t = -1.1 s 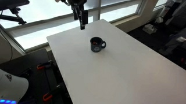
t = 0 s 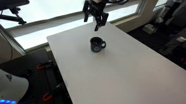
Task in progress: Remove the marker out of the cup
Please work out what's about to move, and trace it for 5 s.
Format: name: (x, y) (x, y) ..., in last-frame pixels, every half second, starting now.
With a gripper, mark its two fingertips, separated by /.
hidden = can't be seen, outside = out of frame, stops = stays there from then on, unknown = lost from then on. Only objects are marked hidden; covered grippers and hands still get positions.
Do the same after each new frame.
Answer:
gripper: (96, 31)/(86, 22) (96, 31)/(86, 23) (103, 33)/(91, 27) (103, 33)/(92, 29) (100, 38)/(92, 34) (101, 40)/(93, 36) (102, 39)/(94, 36) (102, 41)/(95, 37) (101, 43)/(94, 39) (100, 42)/(93, 39) (97, 42)/(91, 39)

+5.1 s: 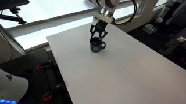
red marker: (96, 45) (96, 45) (96, 45) (96, 45) (95, 46) (95, 42) (96, 34) (103, 36) (106, 43) (109, 51) (110, 57)
gripper: (97, 42)/(91, 39) (98, 44)/(92, 41) (97, 45)/(92, 41) (95, 45)/(92, 43) (94, 45)/(93, 44) (94, 42)/(92, 40) (95, 34)/(93, 32) (102, 37)/(100, 35) (105, 47)/(104, 45) (107, 52)/(106, 51) (108, 58)/(107, 56)

